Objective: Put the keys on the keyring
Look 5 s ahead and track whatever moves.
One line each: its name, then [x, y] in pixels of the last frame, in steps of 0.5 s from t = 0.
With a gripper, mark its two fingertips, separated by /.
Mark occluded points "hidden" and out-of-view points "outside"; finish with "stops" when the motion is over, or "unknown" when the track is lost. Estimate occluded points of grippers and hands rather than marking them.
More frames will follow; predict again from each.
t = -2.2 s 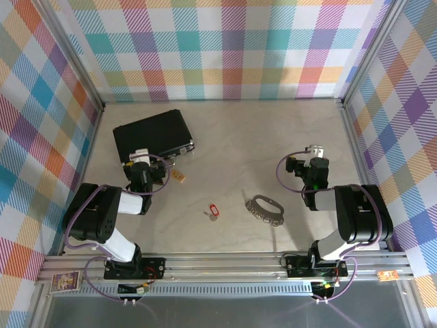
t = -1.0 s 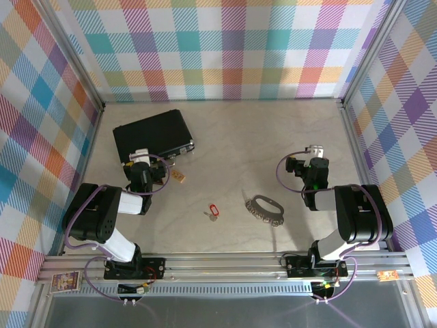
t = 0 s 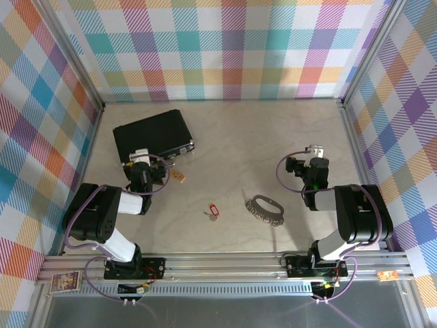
robot's left gripper: [134, 163]/[157, 159] [134, 163]/[157, 159] [134, 163]/[157, 159] [129, 156]/[154, 152] [139, 159]/[163, 155] [179, 184]/[198, 187] [204, 198]/[219, 204] [212, 196]/[224, 203] [220, 194]/[230, 203] stops
robot's right gripper: [293, 156]/[316, 158] [293, 156]/[316, 158] [292, 157]/[315, 158] [285, 148]/[310, 148] [258, 169]/[282, 167] [247, 206]/[270, 203] [249, 209]/[264, 207] [249, 198]/[257, 197] [249, 198]/[254, 198] [248, 196]/[251, 195] [246, 197]/[250, 196]

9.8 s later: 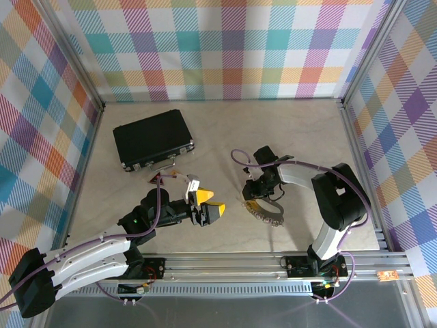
metal key holder with rings: [265, 210] [264, 211] [263, 212] [262, 212] [261, 212] [249, 207] [234, 211] [236, 209] [238, 214] [232, 212] [235, 212]
robot's left gripper: [214, 194]/[224, 205] [213, 193]/[223, 206] [212, 194]/[223, 206] [212, 193]/[223, 206] [211, 194]/[222, 206] [209, 196]/[219, 208] [211, 196]/[217, 208] [217, 203]/[218, 215] [221, 199]/[221, 209] [227, 199]/[228, 208] [233, 196]/[235, 203]
robot's right gripper: [245, 199]/[248, 199] [244, 200]/[247, 200] [244, 202]/[246, 201] [244, 202]/[246, 202] [245, 202]/[245, 202] [236, 198]/[236, 198] [239, 196]/[239, 196] [238, 195]/[238, 195] [238, 200]/[238, 200] stops

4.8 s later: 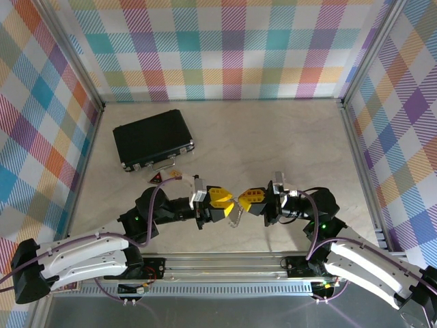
metal key holder with rings: [235, 212] [235, 212] [234, 212] [233, 215] [229, 222] [231, 222] [232, 225] [226, 225] [227, 224] [230, 223] [230, 222]
robot's left gripper: [232, 196]/[233, 204] [235, 198]/[236, 202] [236, 200]/[236, 201] [231, 201]/[231, 201] [228, 210]/[228, 210] [228, 214]/[228, 214] [229, 214]/[229, 215] [227, 208]/[228, 221] [221, 206]/[222, 219] [227, 209]/[227, 217] [230, 210]/[231, 214]
robot's right gripper: [240, 199]/[240, 199] [240, 199]/[240, 199] [241, 199]/[241, 199] [244, 210]/[245, 193] [241, 213]/[243, 200] [235, 219]/[236, 209] [232, 219]/[232, 214] [231, 215]/[231, 215] stops

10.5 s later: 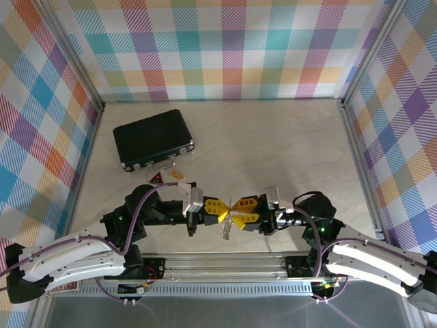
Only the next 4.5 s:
metal key holder with rings: [227, 221] [228, 220] [229, 220] [226, 219] [227, 220] [224, 222] [222, 222] [220, 220] [215, 217] [210, 214]
robot's left gripper: [229, 210]/[229, 210] [224, 207]/[224, 208] [224, 209]/[224, 210] [224, 209]/[224, 210] [216, 202]/[219, 215] [220, 203]/[222, 214] [223, 207]/[224, 212] [223, 209]/[223, 210] [214, 202]/[214, 202] [208, 205]/[208, 206]
robot's right gripper: [232, 218]/[232, 210] [234, 217]/[235, 203] [231, 216]/[232, 206] [229, 209]/[229, 208] [230, 210]/[230, 210] [228, 213]/[228, 213] [226, 212]/[226, 212] [226, 211]/[226, 211] [224, 217]/[226, 197] [225, 211]/[234, 183]

